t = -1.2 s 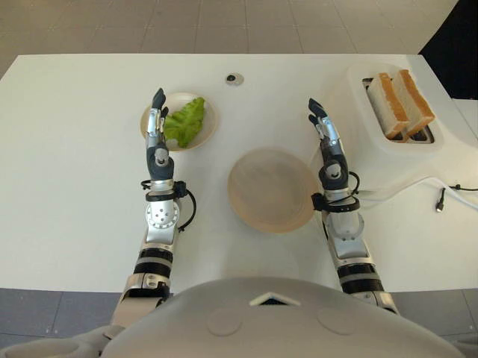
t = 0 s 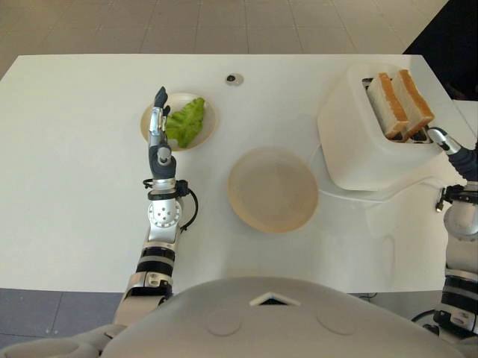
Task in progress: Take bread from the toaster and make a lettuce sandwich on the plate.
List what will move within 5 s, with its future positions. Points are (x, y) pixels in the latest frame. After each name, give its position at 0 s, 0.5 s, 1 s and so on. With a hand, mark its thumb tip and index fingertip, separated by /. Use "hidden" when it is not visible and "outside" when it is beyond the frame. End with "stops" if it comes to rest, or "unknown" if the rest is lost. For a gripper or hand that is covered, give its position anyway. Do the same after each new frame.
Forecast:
white bread slice: (412, 104) (434, 80) (456, 56) (269, 187) (261, 184) (262, 194) stops
white bread slice: (387, 107) (391, 105) (395, 104) (397, 104) (397, 104) (397, 104) (397, 104) (397, 104) (400, 97) (360, 113) (284, 162)
green lettuce leaf: (183, 122) (183, 122) (183, 122) (183, 122) (183, 122) (186, 125) (250, 158) (265, 185) (270, 185) stops
tan plate: (273, 190) (273, 190) (273, 190) (273, 190) (267, 195) stops
small cream plate: (179, 122) (179, 122) (179, 122) (179, 122) (181, 122) (193, 121) stops
left robot hand: (164, 153)/(163, 87) (164, 153)/(161, 88) (163, 153)/(159, 88) (158, 149)/(145, 83) (187, 142)/(166, 114) (167, 130)/(164, 113) (228, 163)/(232, 145) (242, 190)/(249, 163) (250, 193)/(258, 150) (226, 171)/(223, 115) (216, 170)/(212, 109)
right robot hand: (429, 131)/(455, 93) (453, 119)/(466, 89) (477, 107)/(477, 86) (290, 172)/(300, 160) (300, 178)/(294, 134) (297, 178)/(290, 130) (346, 166)/(342, 101) (439, 144)/(457, 99) (405, 118)/(433, 91) (383, 115)/(401, 105) (312, 148)/(323, 139)

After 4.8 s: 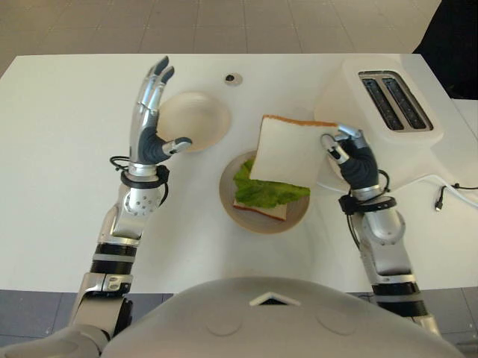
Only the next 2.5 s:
white bread slice: (264, 192) (262, 195) (259, 204) (257, 194) (256, 173) (259, 132)
white bread slice: (293, 151) (270, 180) (265, 186) (266, 173) (264, 153) (264, 114)
green lettuce leaf: (270, 185) (269, 193) (267, 202) (263, 188) (262, 168) (263, 128)
tan plate: (265, 192) (264, 195) (264, 202) (262, 191) (260, 168) (261, 130)
left robot hand: (191, 142)/(173, 69) (253, 212)/(270, 171) (245, 227)/(274, 195) (247, 214)/(274, 171) (230, 211)/(236, 198) (220, 172)/(223, 126)
right robot hand: (324, 138)/(337, 128) (293, 163)/(303, 157) (332, 154)/(344, 110) (307, 184)/(307, 172) (266, 232)/(262, 220) (277, 181)/(268, 145)

